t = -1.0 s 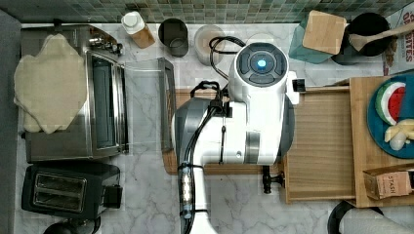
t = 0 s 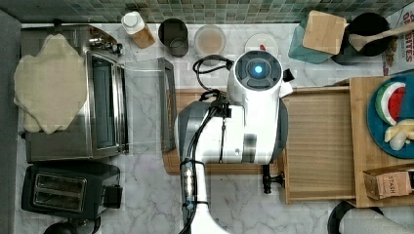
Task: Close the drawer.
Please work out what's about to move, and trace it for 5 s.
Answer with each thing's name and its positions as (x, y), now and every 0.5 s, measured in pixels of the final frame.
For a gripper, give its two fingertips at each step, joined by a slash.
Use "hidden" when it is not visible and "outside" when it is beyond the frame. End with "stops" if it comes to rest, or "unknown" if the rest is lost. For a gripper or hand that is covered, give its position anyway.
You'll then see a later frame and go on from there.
wooden drawer with black handle: (317, 144) (317, 144) (317, 144) (317, 144) (317, 144) (324, 144) (339, 143) (361, 142) (384, 142) stops
gripper: (244, 115)/(238, 113) (246, 125)/(240, 124) (247, 133)/(242, 132) (250, 132)/(245, 131) (256, 132)/(250, 131) (269, 129)/(263, 129) (281, 126)/(276, 126) (318, 124)/(312, 124) (330, 123)/(325, 123) stops

